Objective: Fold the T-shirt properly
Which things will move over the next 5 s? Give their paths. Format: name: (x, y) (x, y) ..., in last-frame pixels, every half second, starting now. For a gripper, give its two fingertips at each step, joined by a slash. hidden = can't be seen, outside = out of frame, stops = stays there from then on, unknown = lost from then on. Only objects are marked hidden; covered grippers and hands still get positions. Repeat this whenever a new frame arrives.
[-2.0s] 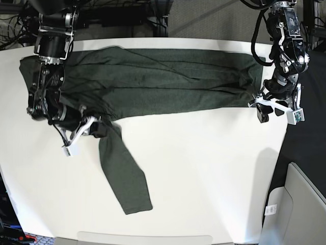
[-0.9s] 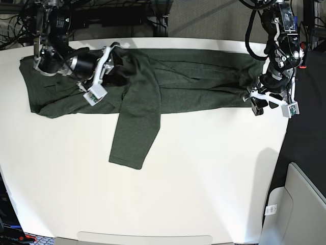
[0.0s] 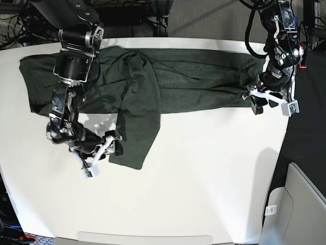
robot's left gripper: (269, 105)/(255, 110) (269, 106)/(255, 111) (271, 106)/(258, 111) (281, 102)/(268, 108) (287, 97)/(274, 104) (275, 90)/(260, 94) (274, 88)/(255, 91) (267, 83)/(249, 87) (264, 82)/(248, 87) (253, 83)/(239, 89) (233, 83)/(223, 86)
robot's right gripper: (121, 148)/(107, 152) (135, 139)/(124, 144) (154, 122)/(153, 122) (224, 93)/(223, 94) (230, 86)/(223, 100) (158, 105)/(149, 116) (124, 98)/(114, 109) (120, 100)/(109, 111) stops

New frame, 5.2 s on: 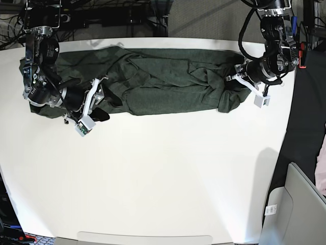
dark green long-sleeved T-shirt: (135, 82) (147, 85) (132, 85) (117, 85) (116, 85) (116, 85) (116, 85) (116, 85) (116, 85) (120, 86) (125, 87)
robot's left gripper: (229, 82)/(227, 83) (247, 102)/(245, 102) (211, 103)/(209, 104) (162, 107)/(160, 108) (160, 103)/(156, 104) (184, 107)/(179, 111) (204, 95)/(195, 98) (197, 85)/(187, 87) (191, 83)/(183, 86) (194, 88)/(192, 88) (200, 92)/(197, 93)
robot's right gripper: (120, 100)/(109, 112) (106, 105)/(95, 115) (101, 105)/(89, 115) (97, 107)/(85, 117) (90, 111)/(78, 120) (90, 111)/(79, 120) (92, 107)/(81, 116) (56, 104)/(44, 111) (38, 97)/(25, 102) (29, 88)/(16, 93) (48, 75)/(31, 79)

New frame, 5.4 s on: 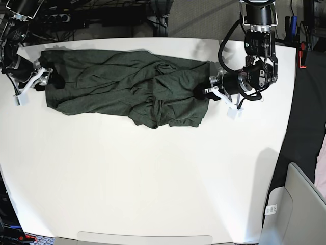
dark green long-sleeved T-shirt: (128, 87) (130, 87) (128, 88) (123, 89) (132, 92) (145, 95) (153, 94) stops
robot's left gripper: (199, 92)/(197, 93) (199, 92)/(197, 93) (199, 92)/(197, 93) (191, 91)/(189, 92) (175, 88)/(173, 88) (177, 88)/(175, 89) (179, 87)/(176, 88) (181, 86)/(176, 87) (194, 91)/(187, 92) (191, 84)/(183, 83) (189, 87)/(182, 87)
robot's right gripper: (64, 81)/(49, 83) (84, 83)/(70, 84) (83, 79)/(78, 79) (75, 86)/(74, 86) (60, 106)/(59, 106) (144, 118)/(142, 119) (175, 103)/(174, 104) (189, 99)/(183, 105) (177, 103)/(171, 110) (152, 102)/(145, 109) (146, 79)/(140, 86)

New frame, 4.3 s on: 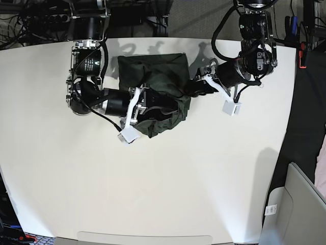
robot's left gripper: (195, 90)/(187, 90) (189, 84)/(181, 84) (190, 86)/(182, 86) (191, 86)/(183, 86) (199, 90)/(191, 89) (188, 87)/(180, 87) (184, 101)/(176, 103) (166, 81)/(155, 81) (167, 80)/(150, 78) (162, 83)/(141, 78) (157, 80)/(139, 73)
robot's right gripper: (175, 103)/(170, 110) (143, 84)/(137, 91) (153, 75)/(152, 77) (189, 55)/(189, 57) (185, 72)/(183, 79) (138, 91)/(134, 98) (84, 110)/(78, 114) (77, 100)/(71, 103) (77, 101)/(72, 104) (82, 100)/(76, 103) (83, 98)/(78, 101)

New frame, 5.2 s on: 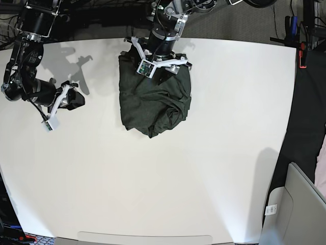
dark green long-sleeved T-shirt: (154, 93) (155, 92) (155, 92) (155, 92) (155, 93) (156, 93) (159, 92) (162, 92) (163, 92) (165, 91) (170, 92)
robot's left gripper: (157, 81)/(139, 73) (153, 80)/(145, 77) (157, 81)/(144, 76) (154, 78)/(149, 77) (172, 81)/(171, 80) (196, 73)/(194, 73) (192, 60)/(185, 60) (185, 61)/(172, 62) (179, 62)/(167, 61) (182, 64)/(170, 63) (181, 64)/(170, 62)
robot's right gripper: (83, 98)/(78, 101) (84, 98)/(78, 101) (84, 98)/(78, 101) (84, 98)/(78, 101) (84, 98)/(78, 100) (91, 102)/(85, 104) (98, 106)/(93, 109) (136, 130)/(131, 133) (185, 136)/(180, 144) (171, 111)/(167, 117) (202, 125)/(198, 131)

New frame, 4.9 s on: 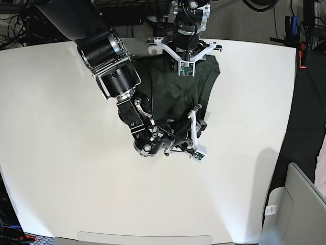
dark green long-sleeved T-shirt: (170, 92) (168, 92) (166, 92) (164, 92) (160, 98) stops
robot's left gripper: (181, 64)/(170, 62) (182, 52)/(171, 50) (180, 56)/(169, 54) (186, 77)/(176, 74) (202, 103)/(192, 100) (215, 102)/(204, 101) (187, 78)/(177, 75) (190, 75)/(179, 72) (195, 76)/(185, 72) stops
robot's right gripper: (202, 121)/(198, 127) (199, 137)/(194, 144) (163, 122)/(158, 128) (151, 115)/(147, 121) (126, 96)/(121, 103) (114, 109)/(108, 114) (140, 123)/(134, 127) (151, 140)/(145, 145) (135, 148)/(129, 153) (122, 122)/(110, 133) (119, 115)/(107, 126)

